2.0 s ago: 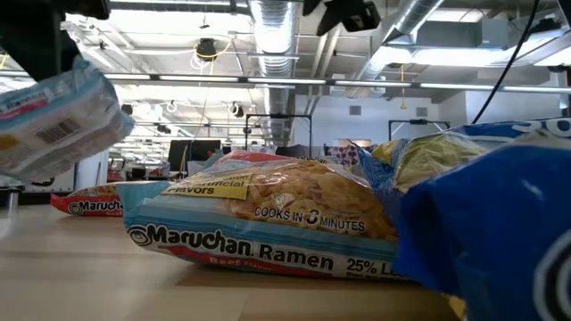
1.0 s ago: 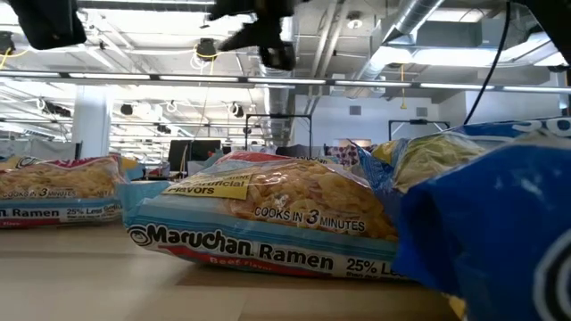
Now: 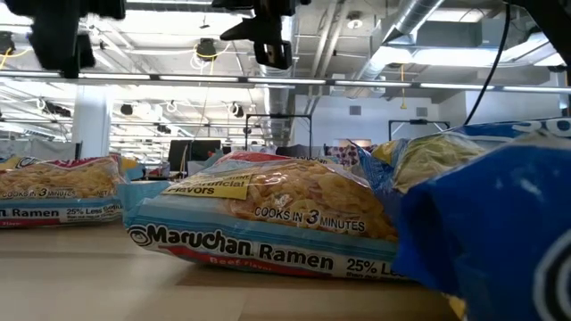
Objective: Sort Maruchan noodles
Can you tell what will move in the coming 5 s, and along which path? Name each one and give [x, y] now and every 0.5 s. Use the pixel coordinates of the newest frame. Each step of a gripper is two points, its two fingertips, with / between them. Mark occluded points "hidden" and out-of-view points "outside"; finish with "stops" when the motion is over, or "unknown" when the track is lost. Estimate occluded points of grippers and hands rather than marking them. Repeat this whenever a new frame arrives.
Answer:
light blue Maruchan ramen packet: [54, 191] [54, 191] [54, 191] [46, 194] [54, 198] [65, 191] [67, 189] [65, 189] [63, 193] [59, 202] [58, 204]
red Maruchan ramen packet: hidden hidden hidden [117, 200] [122, 200] [127, 199] [128, 199] [128, 199] [128, 199] hidden hidden
robot's left gripper: [74, 76]/[69, 59] [54, 147]/[53, 134] [62, 171]/[63, 157] [58, 198]/[59, 186] [71, 179]/[71, 179] [114, 142]/[114, 142] [115, 139]/[115, 139] [108, 135]/[108, 135] [106, 130]/[106, 130] [19, 120]/[19, 120] outside
robot's right gripper: [215, 4]/[223, 38] [217, 5]/[223, 39] [222, 10]/[227, 42] [222, 10]/[227, 42] [226, 14]/[231, 46] [298, 44]/[301, 67] [273, 51]/[276, 69] [227, 34]/[232, 57] [192, 1]/[200, 33] [170, 17]/[188, 60] [151, 80]/[175, 117]

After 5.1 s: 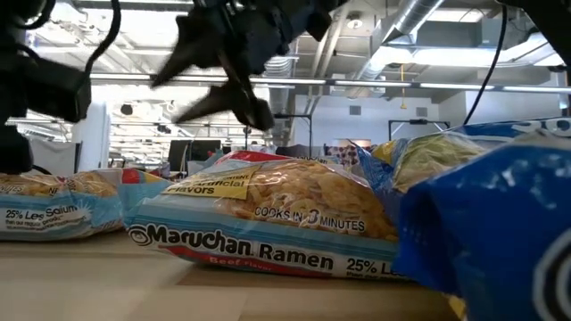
light blue Maruchan ramen packet: [58, 204] [61, 205] [74, 205] [80, 205] [87, 205] [86, 204] [95, 198] [154, 179] [210, 138] [257, 127] [282, 139]
robot's left gripper: outside outside [22, 232]/[22, 232] [39, 213]/[39, 213] [44, 163]/[44, 163] [44, 174]/[44, 174] [36, 173]/[36, 173] [46, 123]/[46, 123] [115, 70]/[115, 70] [154, 65]/[154, 65] [169, 74]/[169, 74]
robot's right gripper: [152, 87]/[176, 123] [164, 142]/[193, 172] [162, 141]/[183, 166] [173, 151]/[199, 178] [179, 185]/[209, 208] [173, 201]/[201, 221] [173, 213]/[174, 214] [202, 143]/[203, 143] [238, 113]/[238, 113] [275, 105]/[275, 105] [309, 113]/[309, 113]

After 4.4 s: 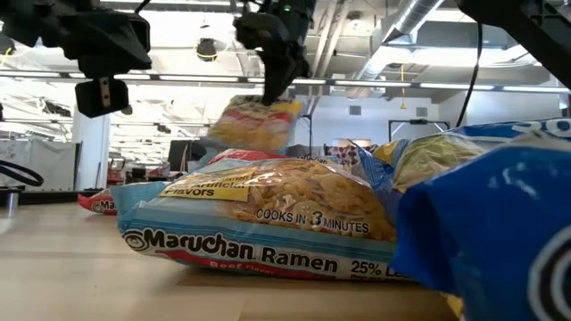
light blue Maruchan ramen packet: [252, 125] [277, 137] [303, 149] [306, 164] [307, 173] stops
robot's left gripper: [149, 62]/[149, 62] [167, 72]/[167, 72] [178, 83]/[178, 83] [180, 87]/[180, 87] [183, 90]/[183, 90] [184, 89]/[186, 83] [198, 61]/[200, 46] [199, 56]/[201, 41] stops
robot's right gripper: [267, 105]/[267, 105] [305, 112]/[305, 112] [312, 126]/[312, 126] [309, 147]/[309, 147] [311, 158]/[311, 156] [315, 150]/[317, 146] [331, 115]/[335, 114] [337, 65]/[343, 70] [404, 48]/[411, 58] [496, 42]/[503, 58] outside

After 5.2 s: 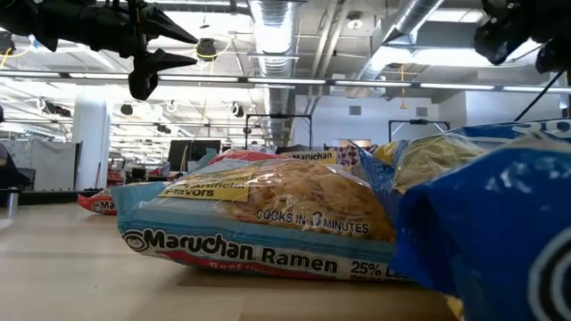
dark blue and yellow ramen packet: hidden hidden hidden hidden hidden [471, 121] [402, 115] [381, 132] [376, 151] [372, 163] [369, 167]
robot's left gripper: [197, 58]/[197, 40] [197, 58]/[197, 41] [197, 58]/[197, 41] [197, 59]/[197, 41] [197, 60]/[198, 43] [197, 62]/[199, 45] [197, 64]/[199, 48] stops
robot's right gripper: outside outside outside outside outside [472, 117]/[472, 117] [410, 110]/[410, 110] [381, 124]/[381, 124] [384, 148]/[384, 148] [383, 160]/[382, 160] [385, 163]/[385, 163]

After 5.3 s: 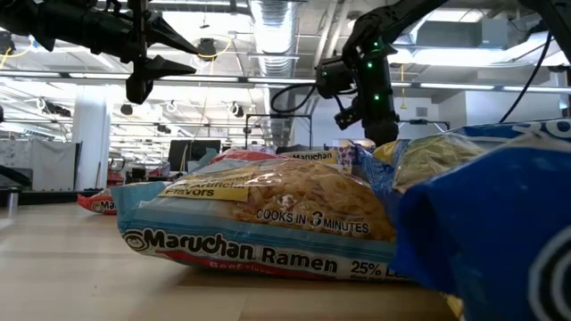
robot's left gripper: [196, 67]/[198, 51] [196, 60]/[197, 43] [194, 28]/[194, 10] [152, 7]/outside [133, 29]/[129, 18] [150, 45]/[147, 35] [127, 19]/outside [145, 62]/[129, 41] [141, 114]/[125, 97] [173, 154]/[164, 147] [172, 177]/[162, 175]
robot's right gripper: [389, 164]/[388, 161] [387, 141]/[387, 137] [376, 107]/[380, 104] [353, 75]/[360, 76] [336, 8]/[346, 17] outside outside stops

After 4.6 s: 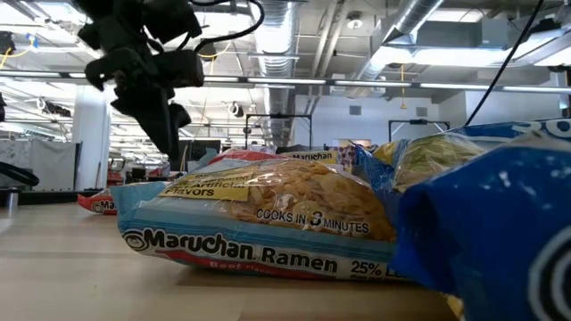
red Maruchan ramen packet: [128, 199] [134, 198] [140, 197] [152, 194] [166, 186] [185, 158] [205, 139] [220, 142] [227, 169] hidden hidden
robot's left gripper: [178, 158]/[169, 151] [172, 179]/[161, 177] [169, 187]/[159, 186] [169, 208]/[167, 208] [184, 192]/[184, 192] [203, 143]/[203, 143] [217, 110]/[217, 110] [227, 128]/[227, 128] [241, 156]/[241, 156] [236, 153]/[236, 153] [237, 160]/[237, 160]
robot's right gripper: outside outside outside outside outside outside outside [340, 1]/[349, 7] [342, 17]/[351, 21] stops

